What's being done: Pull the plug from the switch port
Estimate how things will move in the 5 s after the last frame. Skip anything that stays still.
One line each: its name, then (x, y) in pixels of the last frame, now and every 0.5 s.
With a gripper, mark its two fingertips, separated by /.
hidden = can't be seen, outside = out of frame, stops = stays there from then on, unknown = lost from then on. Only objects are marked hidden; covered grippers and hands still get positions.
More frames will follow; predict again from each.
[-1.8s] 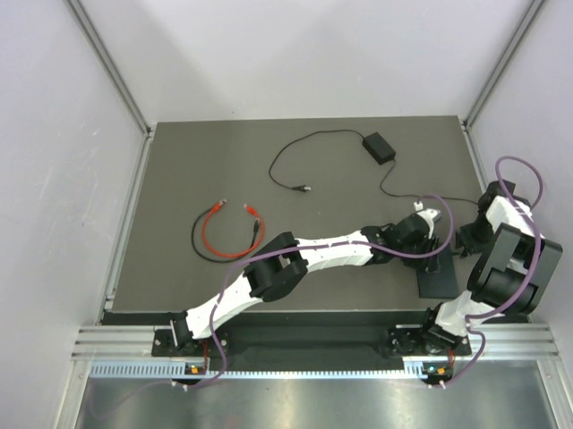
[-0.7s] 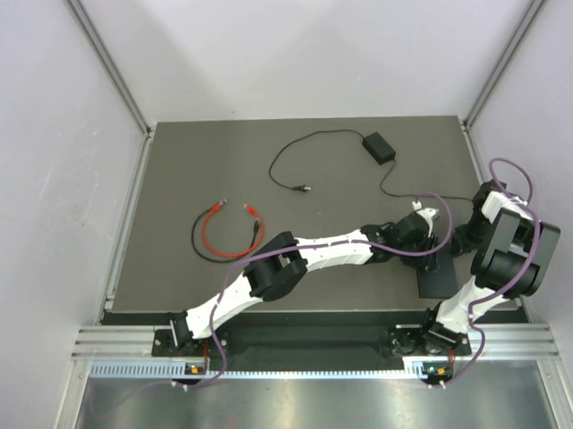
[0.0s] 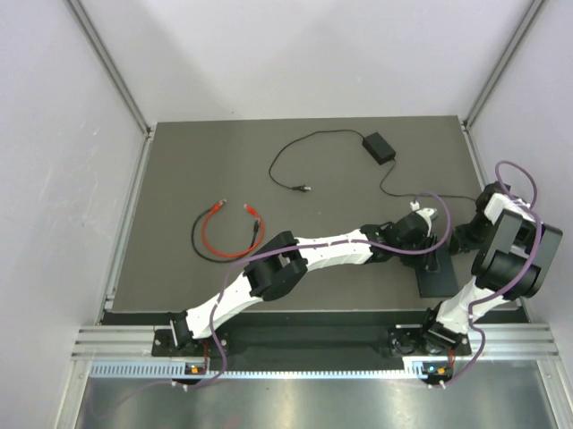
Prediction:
black power plug on thin cord: (454, 250) (456, 246) (457, 243) (452, 242) (450, 241) (449, 239) (448, 237) (446, 238) (442, 242) stops
robot's left gripper: (428, 268)/(436, 270) (429, 269)/(437, 271) (431, 269)/(438, 271) (429, 268)/(436, 270) (429, 267)/(438, 270) (429, 268)/(434, 269) (428, 271)/(428, 271) (424, 268)/(425, 268) (427, 262)/(429, 263) stops
robot's right gripper: (453, 253)/(453, 254) (455, 254)/(455, 254) (457, 246)/(457, 247) (450, 243)/(450, 244) (446, 242)/(447, 243) (444, 242)/(445, 243) (446, 239)/(447, 240) (445, 239)/(445, 240) (438, 247)/(438, 247) stops

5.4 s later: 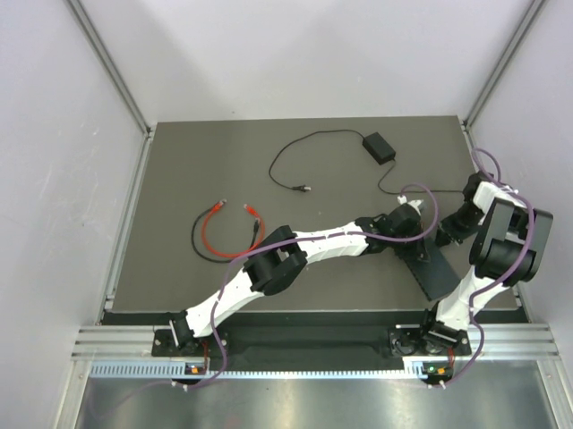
black power plug on thin cord: (441, 242) (452, 228) (459, 214) (439, 198) (396, 157) (353, 122) (323, 143) (280, 168) stops
robot's left gripper: (426, 261)/(426, 261) (426, 261)/(426, 261) (417, 261)/(420, 262) (386, 240)/(396, 243) (314, 191)/(325, 191) (284, 199)/(294, 199) (271, 202)/(282, 201) (268, 202)/(279, 201) (267, 204)/(278, 203) (268, 205)/(279, 204) (264, 221)/(274, 219)
robot's right gripper: (439, 246)/(439, 246) (454, 227)/(454, 228) (462, 217)/(463, 218) (449, 212)/(450, 212) (402, 169)/(403, 169) (351, 119)/(352, 119) (349, 136)/(350, 136) (291, 164)/(300, 170) (347, 152)/(366, 163) (421, 224)/(441, 250) (440, 262)/(454, 294)

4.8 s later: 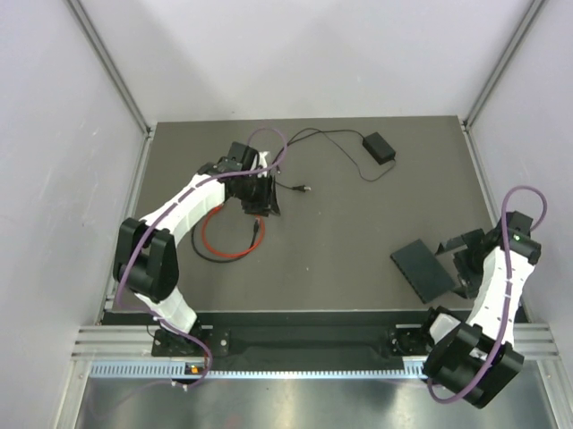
black network switch: (423, 270) (423, 270) (423, 270) (423, 270) (413, 260) (389, 242) (383, 239) (382, 239) (363, 225) (354, 218) (348, 213)
robot's left gripper: (268, 214)/(279, 214) (263, 210)/(273, 208) (265, 207)/(274, 205) (266, 209)/(275, 207) (266, 209)/(276, 207) (269, 210)/(278, 208) (295, 213)/(303, 212) (300, 215)/(309, 214) (295, 220)/(304, 219) (293, 221)/(302, 220) (292, 224)/(301, 223)
robot's right gripper: (439, 256)/(453, 289) (438, 267)/(452, 295) (439, 263)/(456, 289) (436, 266)/(452, 293) (430, 259)/(445, 277) (382, 217)/(402, 224) (403, 215)/(423, 226) (396, 238)/(410, 248) (377, 225)/(388, 230) (370, 215)/(381, 218) (362, 208)/(373, 211)

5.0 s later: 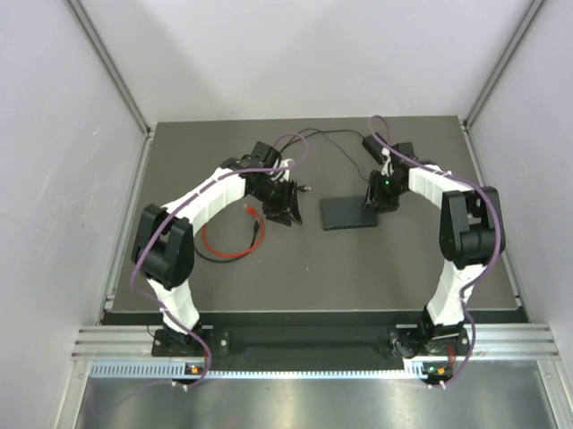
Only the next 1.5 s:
robot's left gripper: (292, 224)/(301, 223) (289, 224)/(303, 223) (267, 239)/(292, 237) (269, 256)/(292, 245)
robot's right gripper: (362, 208)/(373, 211) (370, 208)/(398, 213) (371, 232)/(400, 241) (369, 252)/(394, 263)

